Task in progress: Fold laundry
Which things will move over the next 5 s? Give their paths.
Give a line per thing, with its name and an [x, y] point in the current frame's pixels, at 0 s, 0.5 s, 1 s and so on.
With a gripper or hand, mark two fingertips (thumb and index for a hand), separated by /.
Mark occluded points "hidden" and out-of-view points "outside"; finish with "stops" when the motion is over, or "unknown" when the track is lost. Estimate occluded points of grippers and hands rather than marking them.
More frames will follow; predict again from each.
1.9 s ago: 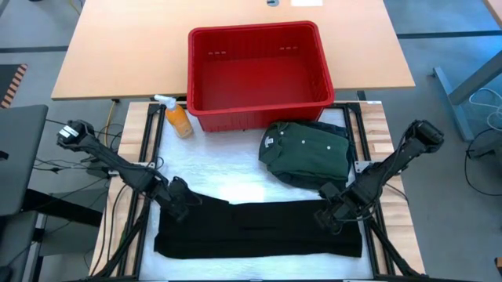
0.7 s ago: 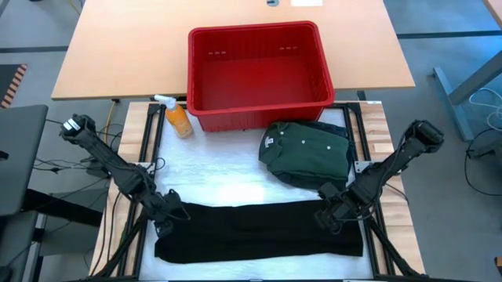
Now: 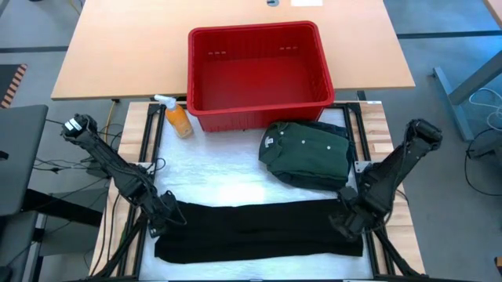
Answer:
black garment: [257, 231] [257, 231] [251, 233] [238, 228] [238, 228] [244, 225] [263, 219] [264, 218] [263, 220] [284, 225] [272, 227]
robot's left gripper: [157, 222]/[160, 228] [194, 218]/[195, 225] [179, 226]/[181, 233] [169, 215]/[172, 222] [170, 216]/[173, 223] [176, 217]/[180, 224] [195, 214]/[198, 221] [214, 211]/[216, 218] [259, 217]/[260, 224] [300, 226]/[300, 233] [242, 177]/[239, 186]
robot's right gripper: [343, 219]/[351, 215] [340, 220]/[348, 217] [339, 220]/[348, 217] [330, 220]/[340, 218] [322, 225]/[329, 224] [335, 217]/[336, 216] [357, 202]/[357, 201] [327, 214]/[327, 213] [315, 206]/[315, 206] [337, 200]/[337, 199] [317, 209]/[317, 208]

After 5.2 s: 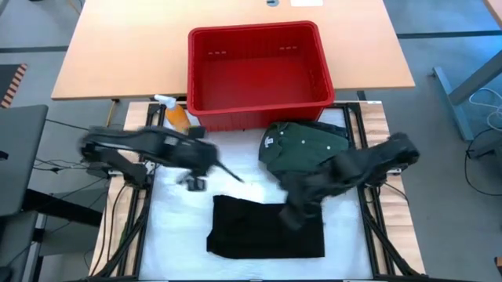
black garment: [267, 228] [261, 229] [258, 230] [258, 230] [258, 230] [258, 229] [258, 227] [258, 227] [257, 228] [258, 222] [262, 218]
robot's left gripper: [215, 157]/[214, 167] [169, 142]/[171, 150] [169, 143]/[171, 151] [202, 172]/[202, 181] [257, 207]/[257, 215] [233, 216]/[232, 224] [203, 249]/[205, 258] [215, 224]/[219, 233] [223, 220]/[225, 226] [212, 207]/[216, 212] [214, 196]/[217, 202]
robot's right gripper: [289, 215]/[289, 214] [220, 227]/[221, 226] [214, 220]/[220, 217] [259, 215]/[264, 209] [284, 232]/[285, 232] [289, 223]/[289, 223] [290, 220]/[291, 219] [306, 220]/[311, 217] [298, 233]/[306, 230] [295, 230]/[296, 229] [309, 226]/[310, 226]

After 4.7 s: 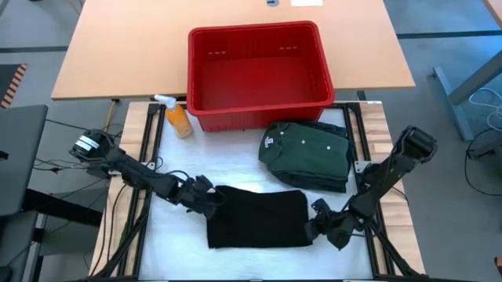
black garment: [259, 219] [264, 218] [266, 208] [264, 208] [265, 214] [269, 221] [272, 227] [272, 226] [267, 224] [249, 226] [237, 229]
robot's left gripper: [207, 197]/[212, 201] [232, 201]/[233, 207] [241, 229]/[240, 235] [223, 237]/[223, 243] [219, 219]/[219, 227] [253, 208]/[253, 215] [278, 225]/[278, 232] [293, 225]/[292, 233] [247, 184]/[245, 192] [213, 170]/[214, 178] [209, 171]/[210, 179]
robot's right gripper: [301, 230]/[302, 230] [306, 224]/[307, 224] [299, 202]/[300, 201] [296, 196]/[297, 195] [306, 212]/[307, 211] [315, 238]/[316, 237] [312, 236]/[313, 235] [299, 226]/[299, 225] [294, 223]/[295, 221] [250, 229]/[250, 227] [230, 238]/[231, 230]

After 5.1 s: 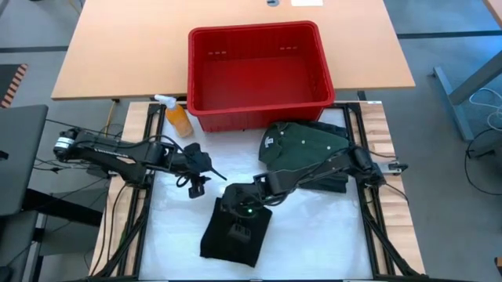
black garment: [235, 230] [235, 230] [235, 230] [235, 230] [233, 229] [235, 223] [259, 197] [284, 173] [299, 160] [314, 147] [313, 148]
robot's left gripper: [209, 170]/[210, 178] [205, 188]/[207, 195] [207, 208]/[210, 212] [208, 204]/[214, 210] [222, 215]/[228, 220] [230, 214]/[232, 218] [253, 201]/[253, 202] [296, 141]/[296, 142] [309, 136]/[310, 137] [296, 130]/[300, 133] [293, 126]/[294, 132]
robot's right gripper: [228, 238]/[230, 229] [256, 243]/[260, 233] [260, 240]/[266, 237] [263, 232]/[270, 229] [253, 228]/[261, 225] [249, 218]/[250, 217] [267, 198]/[268, 197] [311, 148]/[312, 147] [335, 139]/[337, 137] [332, 135]/[343, 130] [312, 136]/[322, 131]

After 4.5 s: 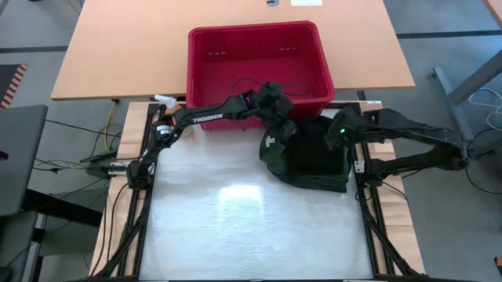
black garment: [314, 147] [313, 148] [313, 148] [312, 148] [302, 163] [273, 190] [272, 190] stops
folded green polo shirt: [304, 153] [304, 153] [304, 153] [304, 154] [293, 168] [265, 193] stops
folded dark navy garment: [311, 156] [311, 156] [311, 156] [311, 156] [300, 167] [274, 186] [273, 186] [273, 186] [273, 187] [272, 188] [271, 191]
robot's left gripper: [296, 130]/[300, 133] [293, 126]/[294, 132] [288, 125]/[289, 131] [287, 128]/[288, 134] [263, 153]/[263, 161] [238, 148]/[238, 157] [225, 161]/[229, 167] [216, 180]/[224, 185] [209, 192]/[216, 194] [219, 197]/[228, 199] [241, 196]/[250, 199]
robot's right gripper: [332, 135]/[343, 130] [312, 136]/[322, 131] [295, 149]/[303, 142] [305, 134]/[315, 130] [294, 162]/[304, 159] [263, 181]/[269, 176] [270, 163]/[276, 156] [297, 165]/[306, 161] [302, 176]/[309, 176] [302, 182]/[310, 182] [289, 193]/[294, 193]

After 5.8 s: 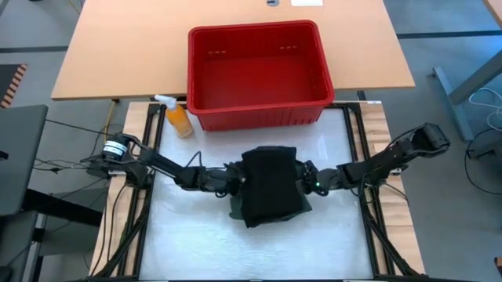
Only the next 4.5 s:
black garment: [271, 187] [265, 159] [260, 95] [256, 46] [257, 58] [259, 69] stops
folded green polo shirt: [268, 188] [264, 158] [260, 99] [256, 53] [256, 63] [255, 73] [250, 75] stops
folded dark navy garment: [271, 184] [267, 154] [262, 96] [257, 52] [258, 63] [258, 73] [256, 77] stops
hand on the left: outside outside outside [231, 248]/[223, 231] [235, 232]/[226, 217] [232, 230]/[215, 215] [221, 226]/[172, 212] outside outside outside
hand on the right: outside outside outside [284, 256]/[290, 237] [284, 237]/[295, 221] [292, 238]/[310, 219] [311, 247]/[344, 219] outside outside outside
robot's left gripper: [256, 186]/[259, 188] [253, 156]/[254, 158] [240, 78]/[242, 79] [243, 53]/[246, 52] [245, 72]/[248, 71] [229, 72]/[239, 71] [208, 38]/[219, 44] [236, 48]/[245, 55] [246, 119]/[249, 134] [240, 144]/[244, 159]
robot's right gripper: [282, 185]/[283, 185] [277, 155]/[278, 154] [273, 80]/[274, 79] [263, 54]/[265, 54] [268, 74]/[269, 74] [276, 75]/[283, 74] [290, 59]/[297, 57] [289, 65]/[295, 61] [285, 136]/[286, 128] [280, 171]/[280, 164]

